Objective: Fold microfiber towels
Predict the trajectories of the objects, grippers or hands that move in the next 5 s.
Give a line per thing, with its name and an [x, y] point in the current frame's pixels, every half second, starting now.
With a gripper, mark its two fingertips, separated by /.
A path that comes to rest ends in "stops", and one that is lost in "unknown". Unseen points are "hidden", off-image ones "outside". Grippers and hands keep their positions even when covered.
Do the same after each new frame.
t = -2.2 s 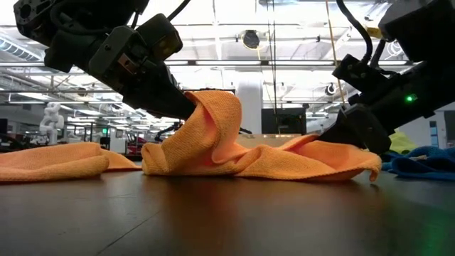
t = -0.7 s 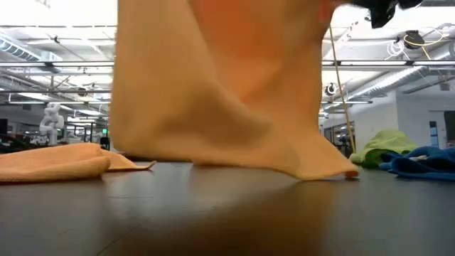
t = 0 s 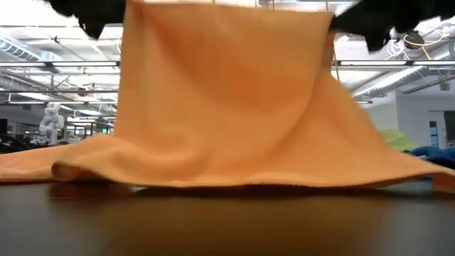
orange microfiber towel: [238, 110] [232, 128] [227, 117] [222, 100] [217, 82] [227, 105] [236, 128] [206, 103] [204, 109] [216, 110] [227, 92]
left gripper: [129, 6]/[131, 3] [139, 62]/[141, 58] outside outside outside outside [143, 92]/[144, 88] outside [139, 41]/[141, 36] outside outside
right gripper: [328, 29]/[331, 24] [306, 87]/[307, 83] [311, 71]/[312, 68] [322, 37]/[324, 34] [334, 2]/[336, 0] [323, 41]/[325, 38] [312, 80]/[314, 76] [309, 74]/[310, 71] [313, 65]/[314, 61] outside outside

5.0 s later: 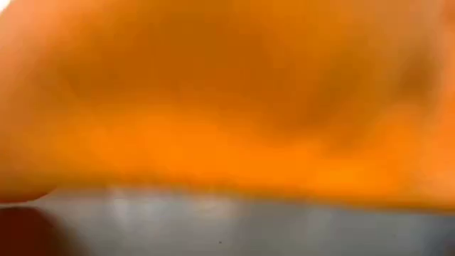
orange microfiber towel: [227, 92] [242, 139] [265, 153] [284, 161] [284, 161] [284, 161] stops
left gripper: outside [138, 91]/[139, 87] [148, 117]/[151, 113] [145, 127]/[148, 121] [139, 124]/[144, 118] [124, 99]/[129, 92] [122, 124]/[129, 116] [121, 149]/[128, 141] [143, 170]/[150, 164] [149, 150]/[154, 147] [134, 138]/[138, 133]
right gripper: outside [337, 95]/[338, 92] [340, 126]/[341, 122] [345, 135]/[347, 132] [338, 128]/[338, 125] [324, 113]/[321, 109] [311, 113]/[307, 108] [298, 114]/[294, 108] [315, 156]/[309, 151] [323, 162]/[316, 157] [329, 165]/[319, 159]

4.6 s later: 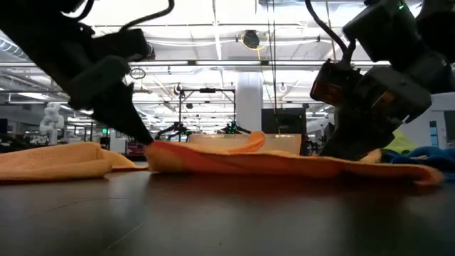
orange microfiber towel: [286, 162] [286, 165] [287, 166] [288, 166] [292, 166] [293, 164] [256, 128] [270, 103] [252, 119] [235, 134] [217, 150]
left gripper: [150, 145]/[154, 142] [130, 136]/[135, 131] [127, 166]/[134, 161] [137, 171]/[143, 165] [148, 170]/[154, 165] [157, 161]/[162, 156] [166, 37]/[171, 33] outside outside outside [193, 70]/[198, 68]
right gripper: [324, 161]/[318, 156] [331, 166]/[320, 159] [332, 167]/[319, 160] [331, 167]/[319, 160] [330, 167]/[318, 161] [331, 159]/[323, 152] [293, 33]/[289, 28] outside outside outside [270, 112]/[265, 107]

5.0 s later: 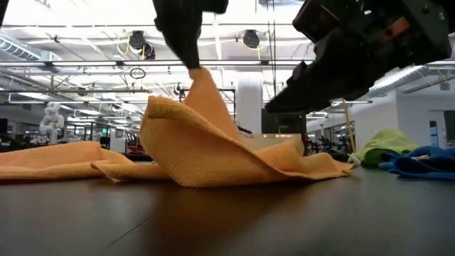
orange microfiber towel: [217, 150] [216, 151] [215, 152] [215, 153] [215, 153] [215, 153] [215, 153] [215, 153] [215, 153] [217, 137] [219, 122]
left gripper: [193, 70]/[198, 68] [173, 73]/[177, 71] [153, 77]/[157, 74] [135, 107]/[140, 104] [123, 154]/[129, 149] [136, 154]/[141, 149] [138, 169]/[147, 163] [141, 166]/[149, 162] [145, 164]/[149, 161] [136, 137]/[139, 134] [127, 111]/[130, 108]
right gripper: [270, 112]/[265, 107] [246, 100]/[241, 92] [223, 87]/[218, 77] [204, 90]/[198, 80] [188, 103]/[182, 92] [194, 77]/[184, 90] [193, 87]/[186, 97] [198, 73]/[186, 85] [188, 132]/[184, 122] outside outside

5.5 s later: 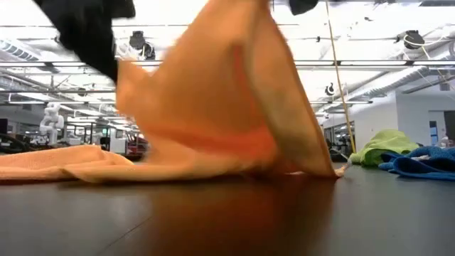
orange microfiber towel: [220, 107] [228, 79] [235, 65] [238, 104] [240, 127] [242, 134] [245, 139] [249, 144] [245, 154] [249, 149] [251, 157]
left gripper: [119, 85]/[121, 81] outside outside [107, 31]/[110, 28] [114, 75]/[117, 73] [118, 101]/[121, 100] [123, 103]/[126, 102] [128, 105]/[132, 104] [97, 137]/[102, 136] [119, 138]/[124, 136] [108, 146]/[113, 144]
right gripper: outside outside outside [321, 10]/[321, 6] [325, 56]/[326, 52] [326, 80]/[328, 76] [330, 89]/[331, 86] [334, 99]/[335, 95] [353, 133]/[353, 129] [340, 102]/[341, 98] [359, 117]/[358, 113]

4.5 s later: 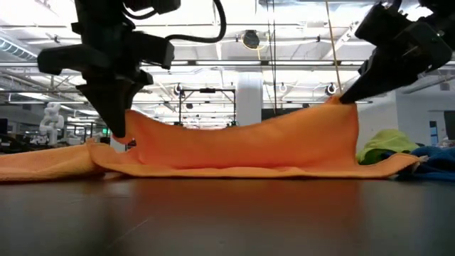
orange microfiber towel: [249, 149] [251, 157] [252, 163] [252, 166] stops
folded orange towel: [55, 164] [55, 164] [55, 164] [53, 164] [46, 163] [39, 162] [36, 161] [36, 161] [36, 161] [31, 162] [28, 163]
left gripper: [119, 138]/[124, 136] [108, 146]/[113, 144] [95, 150]/[103, 149] [86, 146]/[99, 145] [103, 137]/[112, 135] [119, 127]/[125, 124] [122, 127]/[126, 124] [105, 141]/[109, 138] [93, 146]/[98, 144] [92, 162]/[103, 156] [92, 171]/[107, 163]
right gripper: [340, 102]/[341, 98] [359, 117]/[358, 113] [366, 125]/[364, 121] [356, 124]/[352, 119] [346, 124]/[342, 120] [336, 125]/[332, 121] [330, 129]/[327, 126] [332, 140]/[329, 137] [328, 140]/[326, 137] [355, 140]/[350, 135] [377, 146]/[365, 141]

